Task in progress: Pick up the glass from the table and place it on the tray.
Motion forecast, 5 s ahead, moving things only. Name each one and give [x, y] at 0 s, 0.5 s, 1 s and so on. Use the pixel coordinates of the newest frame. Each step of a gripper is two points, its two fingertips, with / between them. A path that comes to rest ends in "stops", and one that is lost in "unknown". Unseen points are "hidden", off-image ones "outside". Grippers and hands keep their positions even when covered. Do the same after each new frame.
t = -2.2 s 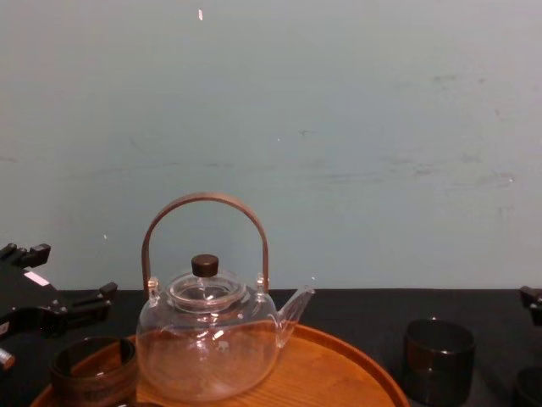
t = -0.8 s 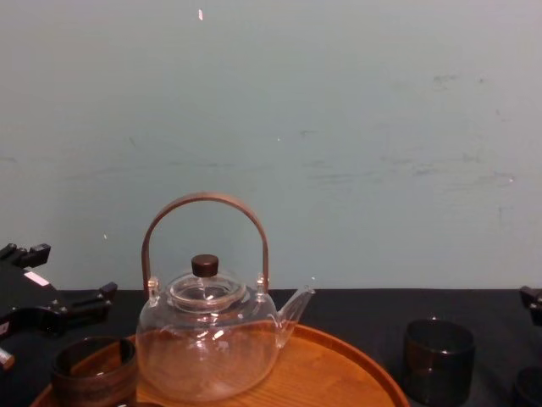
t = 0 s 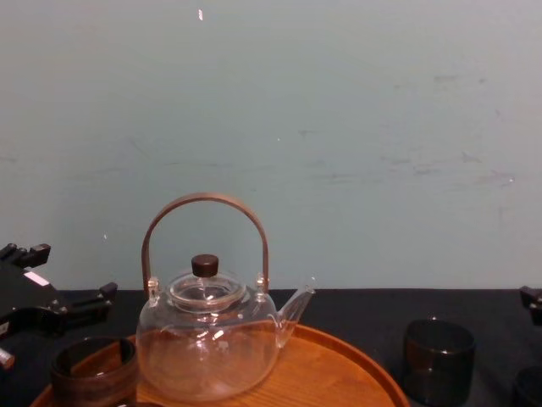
right gripper: [523, 295]/[540, 270] [523, 294]/[540, 269] [524, 280]/[540, 254] outside outside outside outside outside outside outside outside

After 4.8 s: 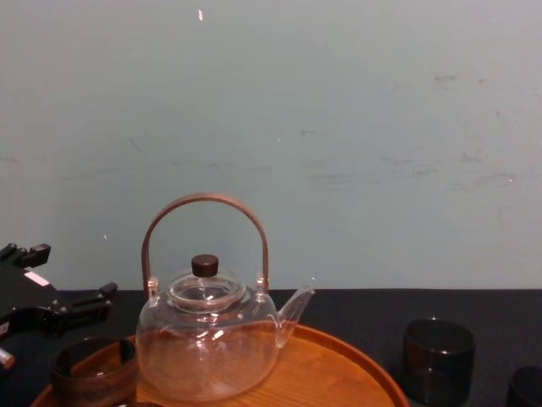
dark tinted glass: [537, 399] [534, 398] [533, 397] [530, 389] [500, 369] [412, 383] [324, 398] [274, 405] [265, 405] stops
right gripper: outside outside outside [496, 400]/[540, 371] [465, 374]/[522, 345] [375, 390]/[429, 360] [285, 405]/[335, 376] [235, 405]/[287, 391] [225, 405]/[274, 405] [222, 405]/[271, 405] [226, 405]/[279, 405]

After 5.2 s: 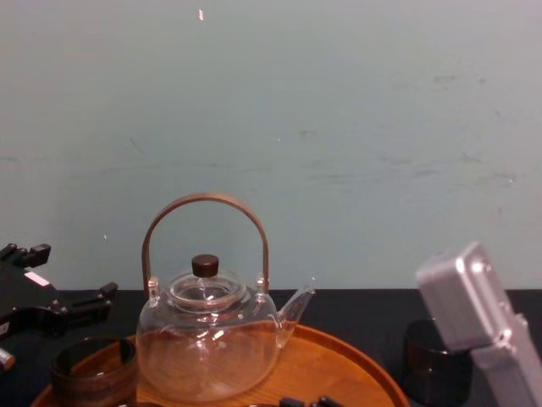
right gripper: [227, 405]/[283, 405] [300, 401]/[359, 360] [441, 374]/[485, 335] [497, 356]/[540, 328] [477, 352]/[539, 324] [436, 359]/[500, 329] [428, 358]/[487, 329] [420, 357]/[475, 330] [410, 356]/[463, 329] [406, 355]/[457, 329] [407, 354]/[456, 330]

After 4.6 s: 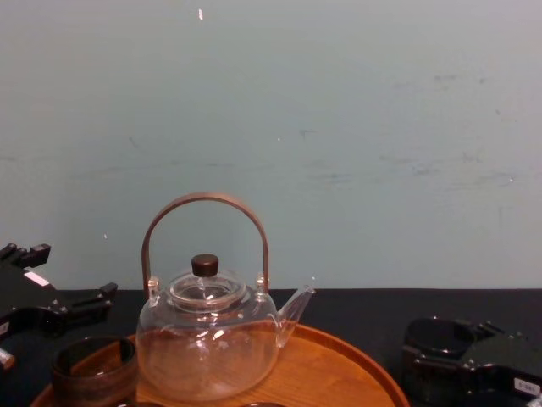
dark tinted glass: [438, 361] [440, 360] [440, 360] [440, 358] [419, 345] [397, 333] [377, 325] [362, 336] [347, 347] [335, 358] [332, 367]
right gripper: [406, 355]/[456, 329] [407, 354]/[456, 330] [407, 354]/[456, 330] [409, 352]/[456, 328] [387, 341]/[435, 314] [365, 329]/[413, 300] [344, 323]/[392, 290] [329, 334]/[377, 302] [314, 345]/[361, 313] [301, 356]/[348, 323] [299, 366]/[345, 332]

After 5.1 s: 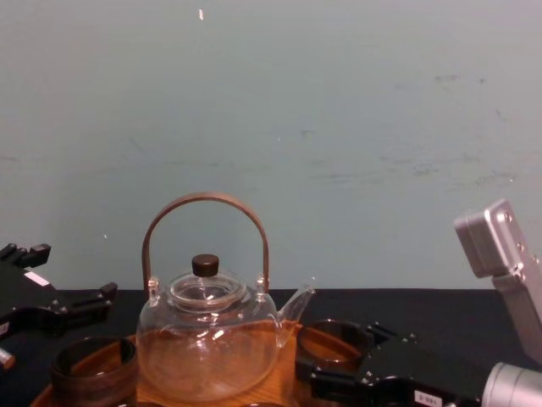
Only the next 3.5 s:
right gripper: [298, 368]/[344, 333] [298, 367]/[346, 332] [300, 362]/[350, 326] [327, 343]/[379, 308] [386, 314]/[440, 282] [444, 286]/[501, 256] [462, 301]/[522, 275] [465, 305]/[525, 278]

